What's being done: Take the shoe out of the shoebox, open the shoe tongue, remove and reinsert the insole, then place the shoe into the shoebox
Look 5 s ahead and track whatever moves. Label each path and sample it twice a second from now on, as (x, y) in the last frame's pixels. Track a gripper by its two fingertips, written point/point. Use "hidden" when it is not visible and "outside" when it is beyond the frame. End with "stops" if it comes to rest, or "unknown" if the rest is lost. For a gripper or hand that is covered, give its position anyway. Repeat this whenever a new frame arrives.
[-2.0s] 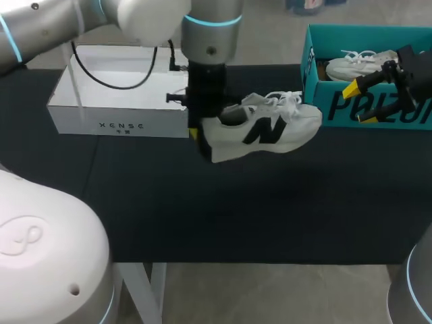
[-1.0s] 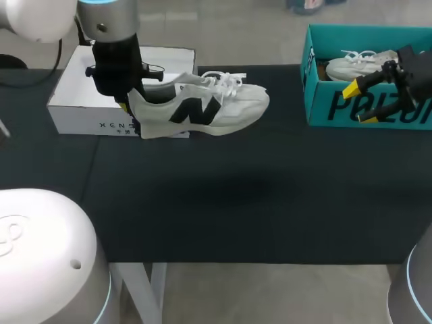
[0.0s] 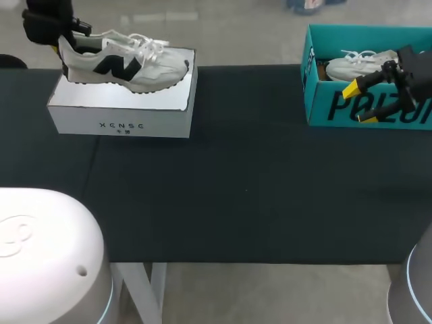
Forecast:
white sneaker with black logo: (123, 64) (116, 69) (107, 75) (109, 84) (118, 94) (119, 101) (119, 105) stops
robot's left gripper: (67, 55)/(62, 53) (62, 58)/(57, 57) (51, 69)/(46, 67) (58, 67)/(54, 65) (75, 83)/(71, 81) (82, 94)/(68, 89) (79, 67)/(48, 60) (82, 54)/(46, 52) (100, 44)/(63, 45) (99, 41)/(64, 44) (95, 40)/(69, 51)
robot's right gripper: (344, 97)/(358, 118) (343, 97)/(357, 118) (344, 97)/(358, 118) (344, 97)/(358, 118) (344, 97)/(358, 118) (343, 97)/(358, 118) (345, 93)/(359, 113) (365, 67)/(381, 85) (371, 66)/(398, 76) (379, 74)/(415, 74) (376, 65)/(412, 62)

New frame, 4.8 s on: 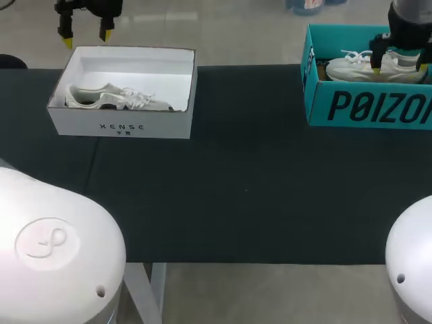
white sneaker: (377, 70) (377, 70) (377, 70) (377, 70) (377, 70) (378, 70) (378, 70) (377, 70) (381, 60) (382, 38) (377, 24)
robot's left gripper: (100, 40)/(69, 47) (88, 46)/(69, 61) (82, 46)/(79, 59) stops
robot's right gripper: (378, 72)/(414, 69) (380, 54)/(415, 56) (386, 51)/(419, 57) (392, 48)/(423, 52) (407, 53)/outside (406, 65)/outside (407, 75)/(431, 77) (420, 76)/(426, 76) (424, 67)/(430, 68) (430, 50)/outside (430, 38)/outside

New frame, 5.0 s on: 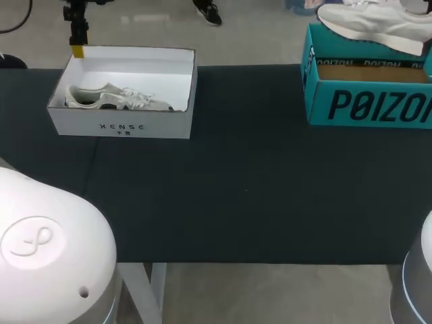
white sneaker: (377, 24) (375, 32) (347, 72) (316, 114) (272, 164) (258, 171) (255, 175) stops
robot's right gripper: (430, 38)/outside (429, 44)/outside (410, 72)/(418, 72) (377, 115)/(385, 115) (334, 155)/(340, 154) (317, 166)/(323, 166) (310, 171)/(316, 171) (290, 164)/(319, 160) (305, 166)/(337, 151) (315, 166)/(336, 146) (329, 170)/(333, 143)

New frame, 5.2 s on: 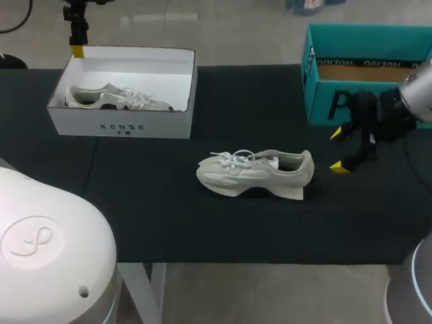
robot's left gripper: (83, 46)/(80, 58) (83, 46)/(80, 58) (83, 46)/(80, 58) (83, 46)/(80, 58) (83, 46)/(80, 58) (83, 46)/(80, 58) (82, 47)/(84, 58) (70, 45)/(90, 55) (67, 61)/(101, 67) (103, 85)/(144, 84) (179, 106)/(217, 107)
robot's right gripper: (333, 170)/(334, 143) (327, 179)/(327, 153) (311, 185)/(312, 162) (296, 190)/(297, 167) stops

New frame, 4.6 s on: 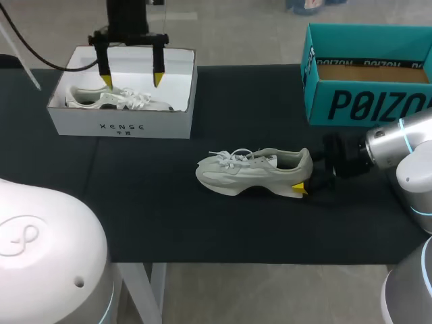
robot's left gripper: (115, 89)/(154, 86) (189, 107)/(226, 111) (227, 133)/(262, 140) (248, 150)/(281, 158) (253, 152)/(284, 162) (246, 147)/(262, 153) (237, 150)/(238, 150) (205, 156)/(206, 156) (197, 163)/(207, 163) (180, 146)/(207, 156) (185, 140)/(200, 161)

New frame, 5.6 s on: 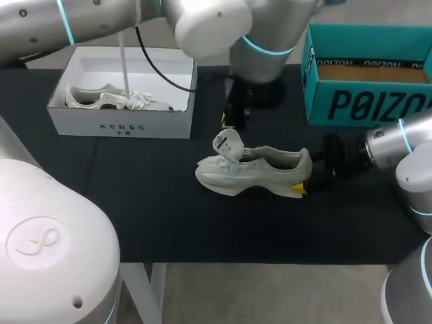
robot's left gripper: (226, 125)/(227, 127) (234, 134)/(234, 134) (242, 145)/(242, 145) (243, 144)/(243, 144) (257, 143)/(257, 143) (278, 157)/(278, 157) (275, 166)/(275, 166) (265, 179)/(265, 179) (265, 181)/(263, 187) (266, 173)/(263, 186) (262, 177)/(261, 181)

